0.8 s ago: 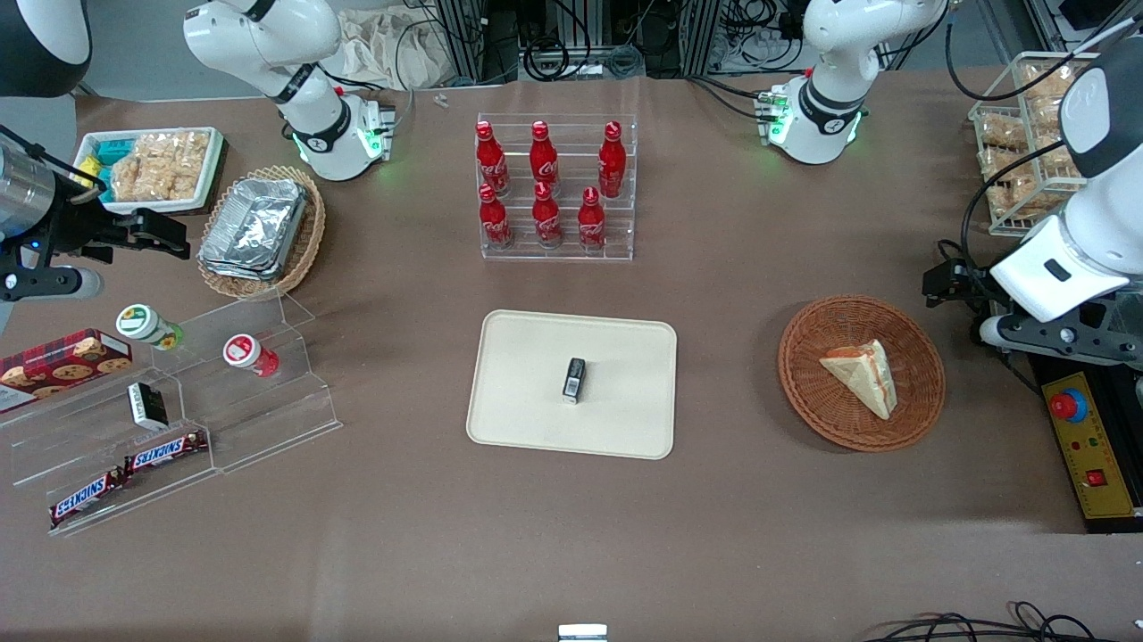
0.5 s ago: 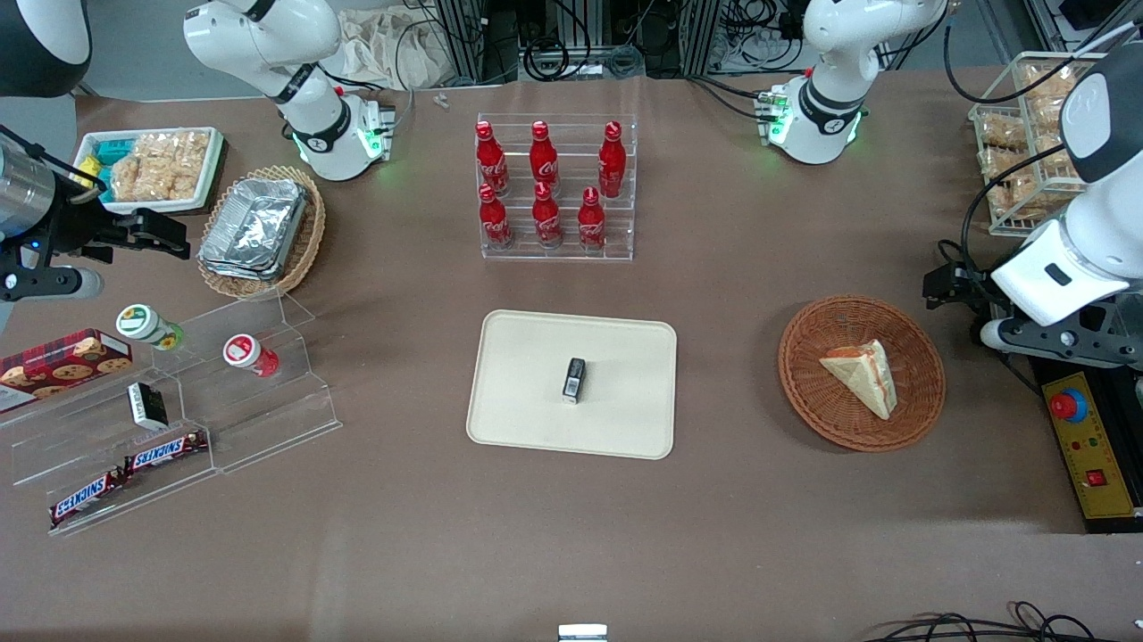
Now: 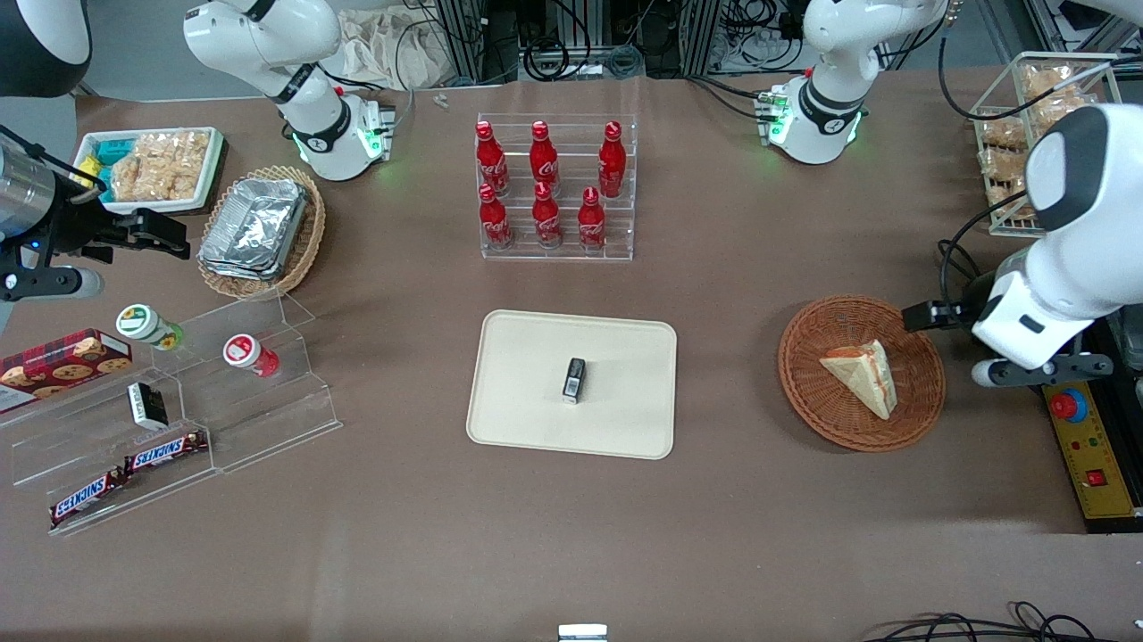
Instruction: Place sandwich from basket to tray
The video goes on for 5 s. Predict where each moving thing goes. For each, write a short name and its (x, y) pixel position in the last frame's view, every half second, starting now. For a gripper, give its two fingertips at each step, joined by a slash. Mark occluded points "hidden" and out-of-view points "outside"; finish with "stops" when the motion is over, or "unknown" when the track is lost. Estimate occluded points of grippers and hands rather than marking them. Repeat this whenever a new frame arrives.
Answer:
triangular sandwich: (864, 374) (864, 374) (864, 374) (864, 374) (864, 374) (864, 374) (866, 378) (892, 372) (844, 359) (720, 377) (656, 392)
gripper: (909, 336)/(973, 330) (883, 356)/(934, 337) (877, 370)/(913, 341) (870, 378)/(900, 346) (865, 380)/(892, 348) (849, 382)/(873, 353) (853, 377)/(863, 364) (884, 368)/(891, 360) (863, 344)/(874, 337) (705, 344)/(717, 342) (641, 380)/(651, 381)

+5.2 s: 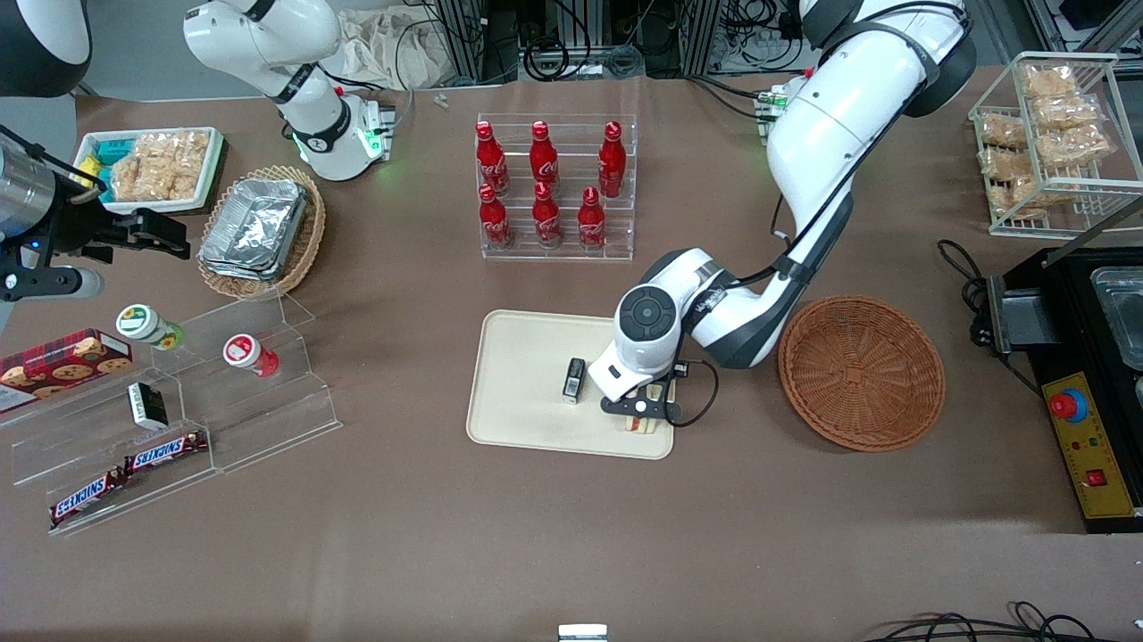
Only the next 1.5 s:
gripper: (641, 381)/(651, 382) (631, 385)/(663, 388) (650, 387)/(705, 388) (728, 343)/(789, 346)

